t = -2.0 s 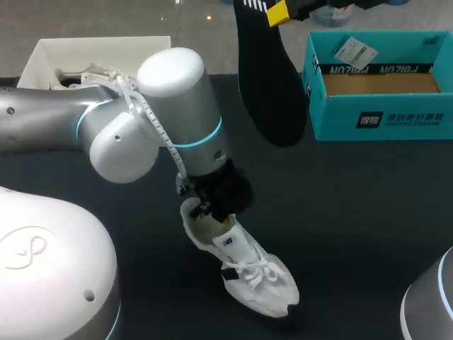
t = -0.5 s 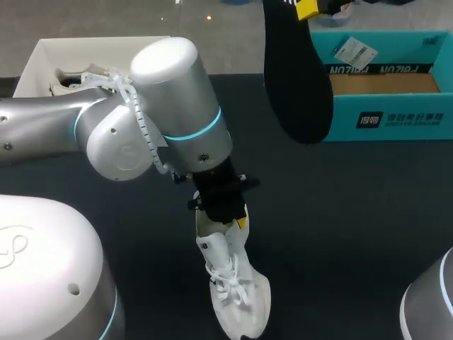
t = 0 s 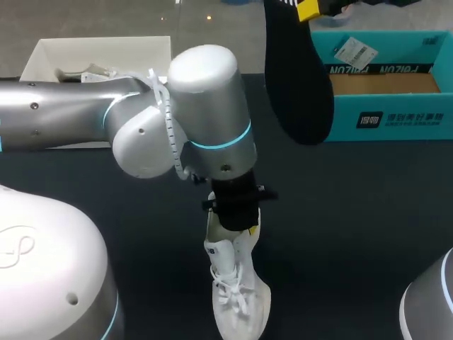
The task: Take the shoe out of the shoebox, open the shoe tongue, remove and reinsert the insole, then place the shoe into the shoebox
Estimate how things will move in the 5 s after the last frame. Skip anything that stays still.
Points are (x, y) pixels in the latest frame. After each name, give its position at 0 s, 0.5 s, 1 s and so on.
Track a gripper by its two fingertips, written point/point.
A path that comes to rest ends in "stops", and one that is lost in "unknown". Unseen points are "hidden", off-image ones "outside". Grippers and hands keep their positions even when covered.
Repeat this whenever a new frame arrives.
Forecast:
robot's left gripper: (250, 232)/(247, 232) (250, 239)/(247, 239) (261, 240)/(247, 242) (275, 204)/(243, 225) (243, 176)/(220, 208) (214, 167)/(203, 206) (208, 167)/(203, 208) (208, 165)/(206, 206) (196, 162)/(197, 201) (198, 157)/(203, 193) (204, 152)/(209, 188)

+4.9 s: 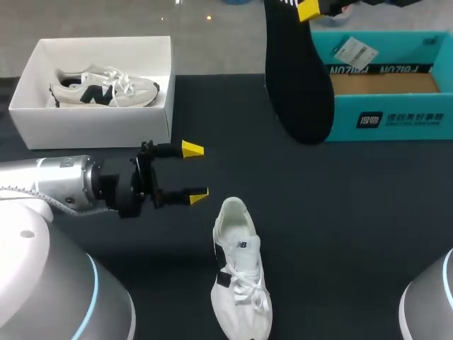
black and blue insole: (297, 60) (297, 60) (296, 63) (295, 70) (283, 95) (268, 124) (258, 133) (258, 133) (257, 137) (256, 153) (249, 168)
robot's left gripper: (203, 153)/(208, 189) (213, 150)/(218, 186) (216, 153)/(220, 189) (217, 154)/(221, 189) (216, 151)/(222, 184) (216, 144)/(223, 175) stops
robot's right gripper: (300, 15)/(300, 15) (300, 15)/(300, 15) (300, 15)/(300, 15) (301, 24)/(301, 24) (288, 57)/(288, 57) (270, 89)/(270, 90) (265, 95)/(265, 96) (265, 95)/(265, 95) (265, 96)/(265, 97) (267, 119)/(267, 120) (264, 132)/(265, 133)

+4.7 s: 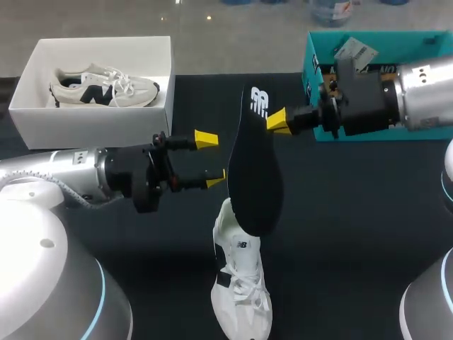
black and blue insole: (256, 162) (245, 172) (234, 181) (221, 182) (217, 184) (219, 184) (219, 182) (223, 183) (231, 186) (234, 189) (234, 191)
robot's left gripper: (217, 142)/(224, 172) (217, 142)/(224, 172) (218, 141)/(224, 172) (219, 142)/(226, 172) (223, 150)/(226, 167) (227, 158)/(227, 160) (226, 157)/(227, 159) (234, 159)/(234, 161) (240, 159)/(241, 161) (245, 162)/(245, 165) (244, 165)/(244, 168)
robot's right gripper: (267, 126)/(267, 126) (261, 138)/(261, 138) (244, 146)/(244, 146) (226, 145)/(226, 145) (227, 146)/(227, 146) (229, 147)/(229, 147) (240, 133)/(252, 148) (261, 125)/(289, 147) (285, 122)/(322, 137) (293, 118)/(335, 130) (293, 119)/(334, 129)

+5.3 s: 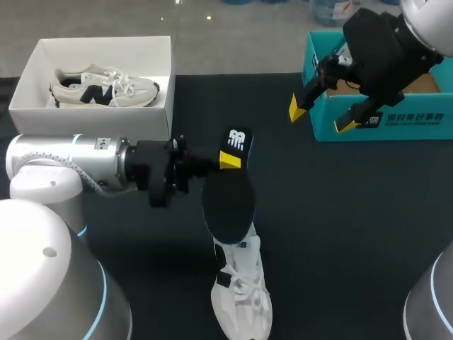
black and blue insole: (230, 190) (222, 186) (222, 185) (218, 172) (214, 158) (217, 156) (218, 147) (218, 134) (219, 132) (219, 132) (222, 135)
robot's left gripper: (240, 164)/(240, 167) (234, 162)/(234, 164) (234, 161)/(234, 164) (234, 156)/(233, 159) (229, 154)/(229, 157) (231, 155)/(230, 159) (231, 154)/(230, 157) (223, 153)/(222, 155) (225, 152)/(224, 154) (225, 148)/(224, 149) (225, 150)/(224, 150)

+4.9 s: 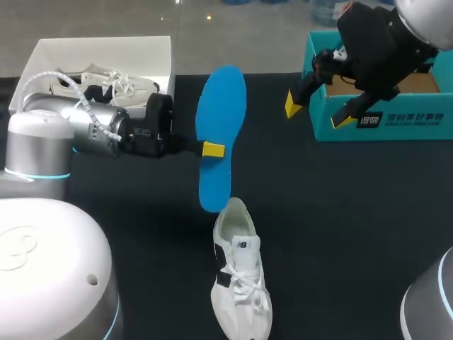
black and blue insole: (221, 135) (225, 135) (229, 135) (230, 135) (230, 134) (228, 132) (219, 127) (211, 124) (207, 131) (206, 129) (185, 140)
robot's left gripper: (224, 151)/(224, 151) (225, 149)/(225, 149) (230, 147)/(230, 146) (236, 143)/(236, 142) (236, 144)/(236, 143) (236, 144)/(236, 143) (228, 140)/(228, 140) (216, 148)/(215, 150) (213, 152)/(213, 154) (213, 151)/(212, 152) (191, 154)/(190, 157)

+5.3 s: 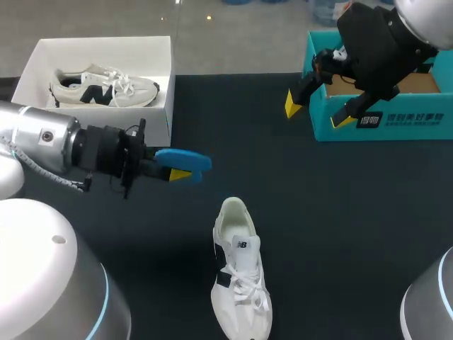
black and blue insole: (183, 163) (183, 171) (179, 178) (173, 195) (170, 217) (170, 220) (167, 217) (179, 212) (200, 197) (209, 187) (212, 184)
robot's left gripper: (192, 169)/(191, 172) (193, 175)/(192, 179) (193, 175)/(192, 178) (182, 174)/(181, 177) (185, 197)/(184, 199) (185, 198)/(184, 201) (179, 192)/(178, 194) (182, 191)/(182, 192) (208, 172)/(207, 173) (217, 160)/(216, 162) (217, 159)/(217, 161)

